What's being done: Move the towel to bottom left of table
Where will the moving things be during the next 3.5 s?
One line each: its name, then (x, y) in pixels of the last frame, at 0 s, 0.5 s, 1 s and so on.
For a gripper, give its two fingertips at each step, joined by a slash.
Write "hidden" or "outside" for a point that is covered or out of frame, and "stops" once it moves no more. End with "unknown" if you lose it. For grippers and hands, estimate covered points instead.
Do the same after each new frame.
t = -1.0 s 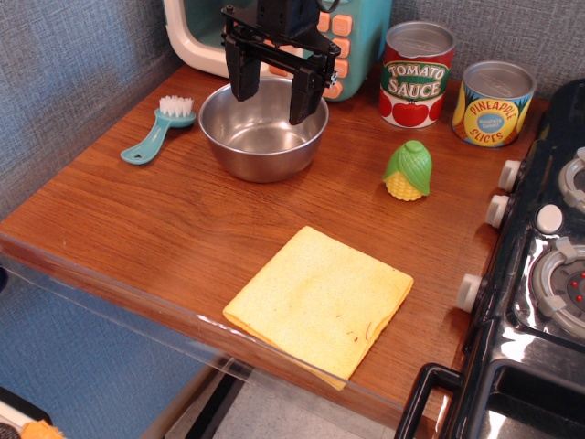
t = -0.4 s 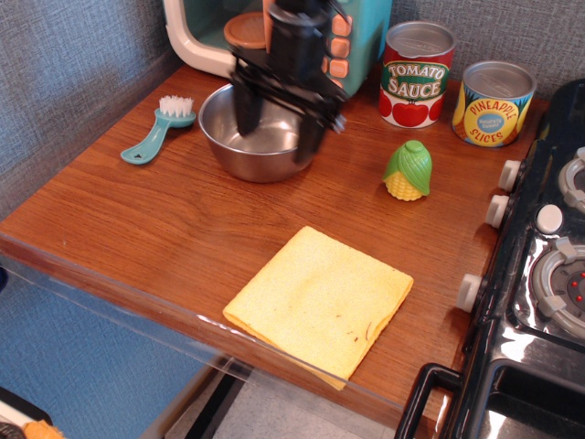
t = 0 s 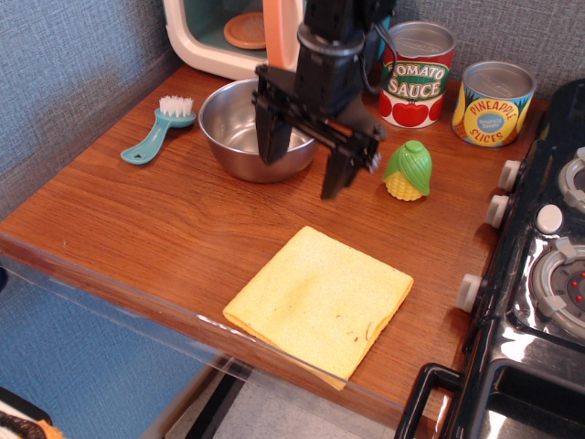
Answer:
yellow towel: (319, 304) (319, 304) (319, 304) (319, 304) (305, 284) (220, 228) (130, 199) (114, 207)
black robot gripper: (271, 163)/(328, 198) (277, 257)/(335, 296) (287, 300)/(339, 343) (287, 300)/(338, 343) (271, 281)/(322, 318) (189, 227)/(233, 259) (101, 200)/(140, 226) (86, 206)/(122, 234)

